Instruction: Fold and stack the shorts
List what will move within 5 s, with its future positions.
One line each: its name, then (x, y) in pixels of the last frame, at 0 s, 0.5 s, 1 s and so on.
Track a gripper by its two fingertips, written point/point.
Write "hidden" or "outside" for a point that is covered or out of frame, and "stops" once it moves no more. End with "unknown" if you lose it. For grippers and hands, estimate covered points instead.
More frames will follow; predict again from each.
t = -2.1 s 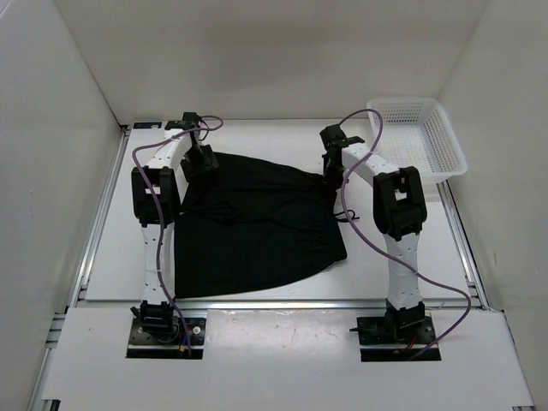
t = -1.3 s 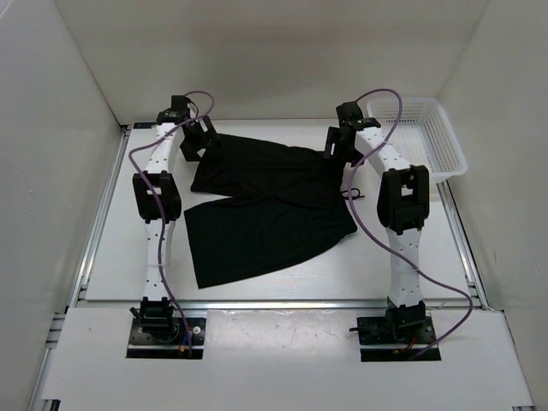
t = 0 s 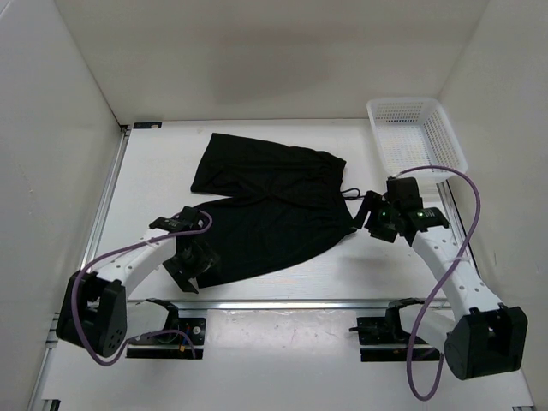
black shorts: (264, 209) (265, 208) (266, 206) (273, 203) (278, 192) (277, 180) (280, 178) (279, 178) (276, 180) (271, 205) (271, 229)
robot's left gripper: (198, 290)/(218, 273) (212, 276)/(212, 276) (208, 266)/(208, 266) (199, 264)/(199, 264) (204, 161)/(204, 161) (216, 131)/(217, 130) (199, 158)/(219, 145) (200, 207)/(220, 196) (216, 195)/(216, 195) (194, 220)/(194, 220) (181, 231)/(200, 216)
robot's right gripper: (352, 225)/(371, 233) (342, 225)/(355, 235) (346, 231)/(346, 231) (359, 246)/(359, 246) (366, 212)/(366, 212) (354, 164)/(359, 167) (340, 171)/(359, 182) (335, 187)/(353, 199) (339, 187)/(339, 187) (337, 229)/(337, 229) (339, 212)/(356, 217)

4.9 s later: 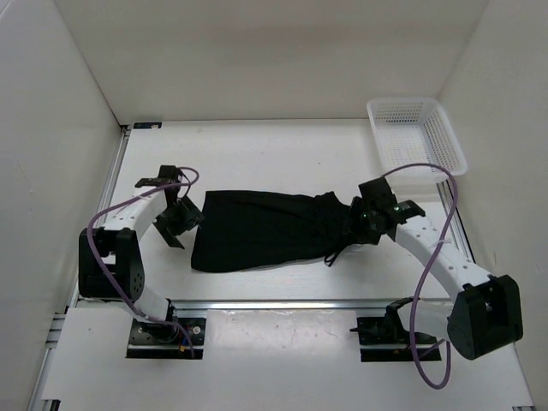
black shorts: (271, 229) (271, 229) (271, 229) (275, 230) (276, 230) (274, 230) (274, 230) (274, 230) (276, 229) (290, 227) (281, 224)
robot's left gripper: (184, 246)/(203, 231) (177, 223)/(197, 208) (176, 226)/(196, 211) (178, 226)/(199, 212) (181, 227)/(201, 214) (183, 230)/(204, 216) (183, 230)/(204, 217) (185, 230)/(207, 218) (186, 230)/(207, 218) (206, 234)/(206, 234) (224, 234)/(224, 234)
robot's right gripper: (343, 232)/(358, 238) (322, 196)/(340, 198) (337, 199)/(337, 199) (360, 210)/(361, 210) (357, 206)/(380, 216) (346, 231)/(366, 245) (346, 227)/(366, 242) (345, 232)/(362, 247) (353, 234)/(354, 236) (370, 223)/(372, 225) (332, 189)/(335, 189)

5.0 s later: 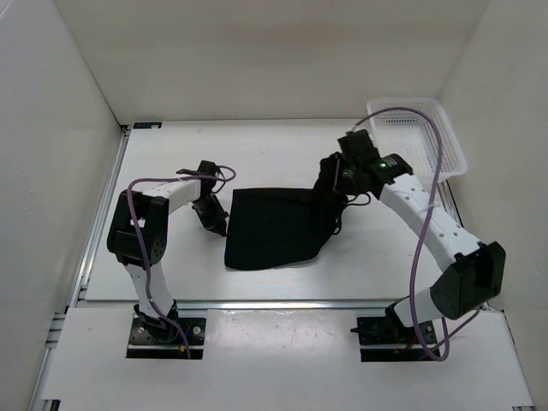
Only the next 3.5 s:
black shorts: (283, 223) (267, 229) (266, 227) (266, 228) (266, 228) (257, 231) (247, 234) (245, 235)
robot's left gripper: (224, 234)/(224, 234) (225, 233)/(225, 233) (208, 224)/(211, 222) (226, 189)/(249, 183) (254, 209)/(258, 209) (238, 212)/(239, 212) (222, 220)/(222, 220) (201, 223)/(226, 216)
robot's right gripper: (337, 190)/(340, 190) (270, 205)/(273, 204) (239, 216)/(262, 209) (308, 215)/(319, 217) (317, 211)/(329, 214) (311, 215)/(323, 216) (272, 242)/(281, 242) (268, 232)/(289, 230)

